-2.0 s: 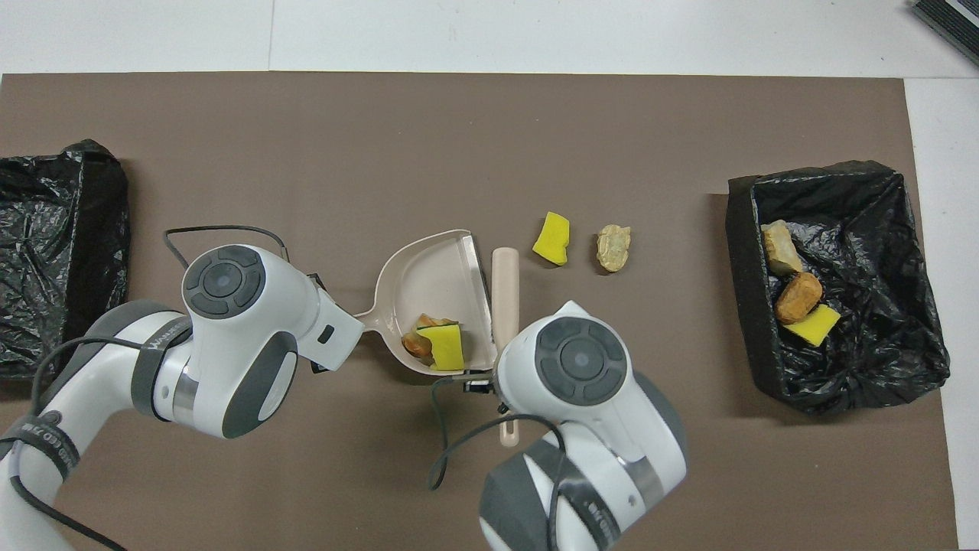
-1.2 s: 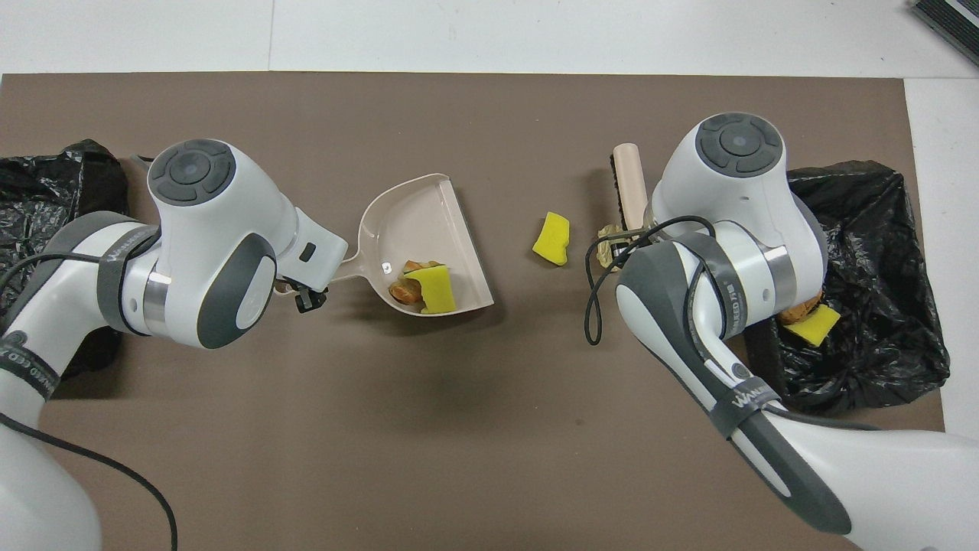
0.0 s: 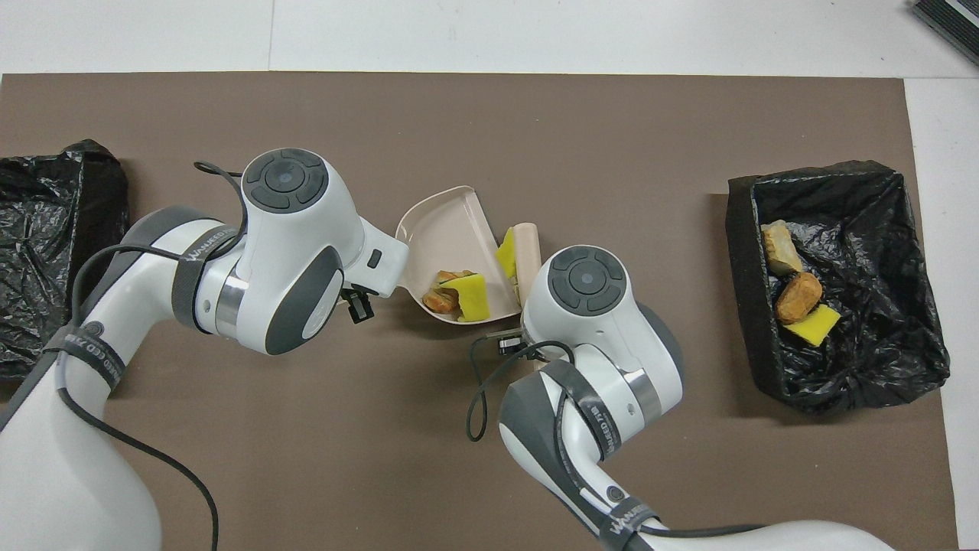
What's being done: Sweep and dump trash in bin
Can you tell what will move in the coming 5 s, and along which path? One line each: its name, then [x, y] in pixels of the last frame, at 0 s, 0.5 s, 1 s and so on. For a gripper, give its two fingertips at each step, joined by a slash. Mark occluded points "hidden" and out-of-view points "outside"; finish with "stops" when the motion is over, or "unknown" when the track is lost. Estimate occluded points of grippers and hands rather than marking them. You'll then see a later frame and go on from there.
beige dustpan: [442, 259] [445, 250] [423, 245] [434, 246] [438, 249] [430, 246] [403, 240] [341, 231] [233, 227] [113, 240] [5, 267]
beige hand brush: [535, 312] [481, 339] [514, 297] [570, 270] [513, 297] [503, 281] [523, 297] [513, 355] [449, 445] [436, 471] [440, 467]
yellow sponge chunk: [509, 251] [520, 238] [529, 239] [527, 240] [475, 244] [464, 235] [435, 228] [375, 219] [272, 213] [156, 223] [24, 250]
yellow and green sponge piece: [470, 297] [447, 288] [429, 286] [442, 290] [428, 284] [424, 278] [393, 270] [329, 264] [221, 265] [101, 280] hidden
pale bread piece: hidden [500, 292] [477, 288] [488, 289] [469, 296] [471, 286] [442, 273] [380, 262] [273, 260] [159, 272] [30, 302]
small orange-brown croissant: [445, 294] [442, 282] [429, 271] [438, 275] [442, 269] [437, 263] [405, 254] [343, 246] [238, 242] [119, 255] hidden
robot's left gripper: [360, 300]/[352, 282] [366, 291]/[359, 273] [337, 277]/[332, 259] [350, 286]/[344, 268] [361, 290]/[355, 272] [348, 279]/[344, 260] [320, 268]/[318, 249] [244, 256]/[244, 237] [123, 256]/[125, 234] outside outside
robot's right gripper: [544, 353]/[528, 354] [500, 383]/[484, 386] [525, 346]/[508, 349] [599, 296]/[584, 297] [520, 340]/[505, 344] [520, 323]/[504, 327] [549, 340]/[531, 344] [539, 415]/[520, 417] [462, 502]/[443, 503] [445, 519]/[429, 521] [452, 516]/[435, 518]

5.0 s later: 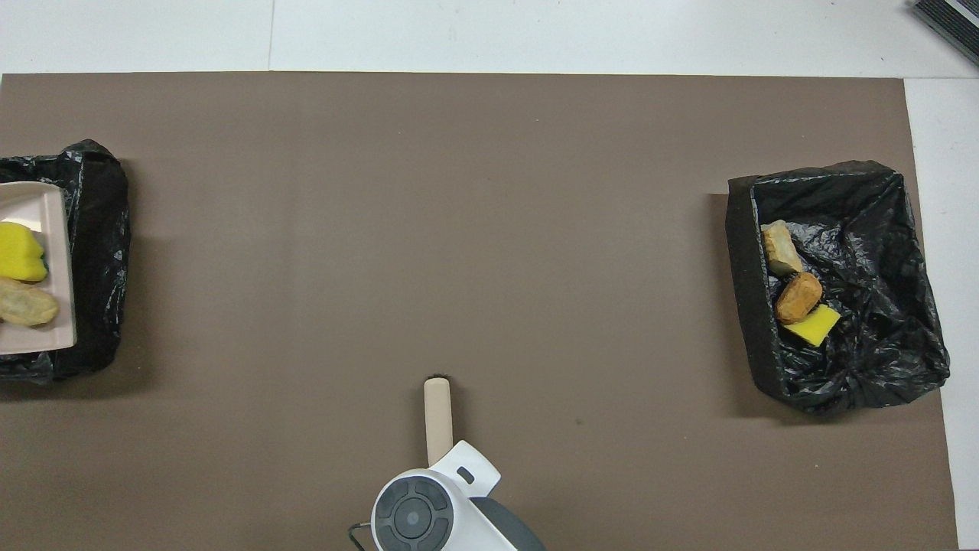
beige dustpan: [0, 268] [3, 272] hidden hidden [16, 239] [134, 227] [281, 227] [386, 213] [420, 213] [425, 223] [425, 223]
yellow sponge chunk: [18, 251] hidden [11, 233] [3, 233] hidden [3, 237] hidden [3, 233] stops
yellow and green sponge piece: hidden hidden [5, 317] [23, 343] [23, 343] [23, 343] [23, 343] hidden [23, 343] [23, 343] hidden
pale bread piece: [24, 303] [4, 301] [13, 275] [17, 288] [17, 288] [17, 288] hidden [17, 288] stops
robot's left gripper: outside outside outside outside outside outside [174, 252]/[170, 230] [332, 279]/[315, 265] [419, 288]/[399, 286] [433, 278]/[382, 278] [343, 217]/[277, 218]
robot's right gripper: [452, 516]/[434, 517] [463, 493]/[423, 494] [504, 362]/[445, 352] [662, 233]/[603, 218] [790, 208]/[715, 201] [869, 293]/[775, 291] [869, 285]/[776, 289] [875, 273]/[783, 277] [913, 271]/[820, 269] [924, 271]/[832, 267] [924, 271]/[831, 267]

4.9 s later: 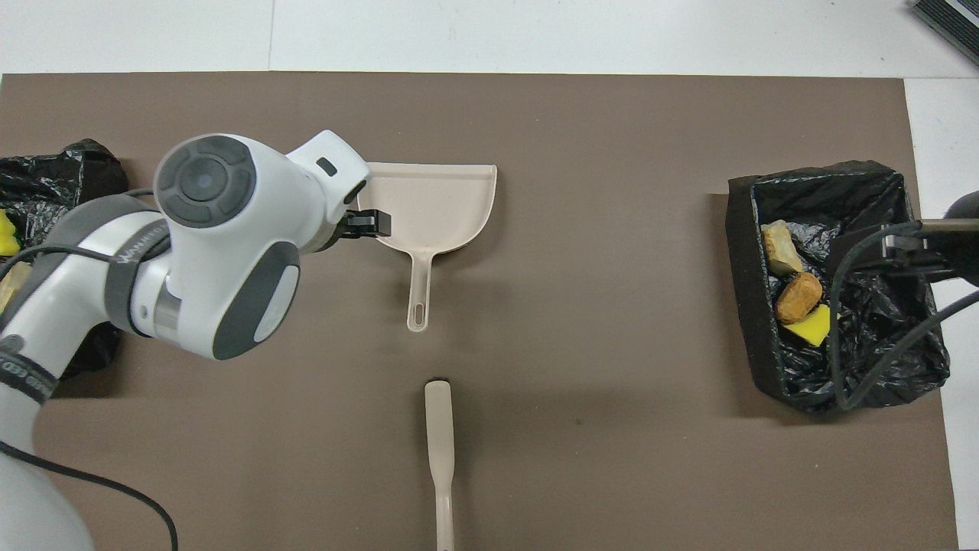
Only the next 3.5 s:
robot's left gripper: [368, 226]/[304, 227] [247, 206]/[176, 206] [96, 229]/[8, 231] [42, 269]/outside [64, 288]/outside [71, 290]/outside [62, 290]/outside [64, 290]/outside

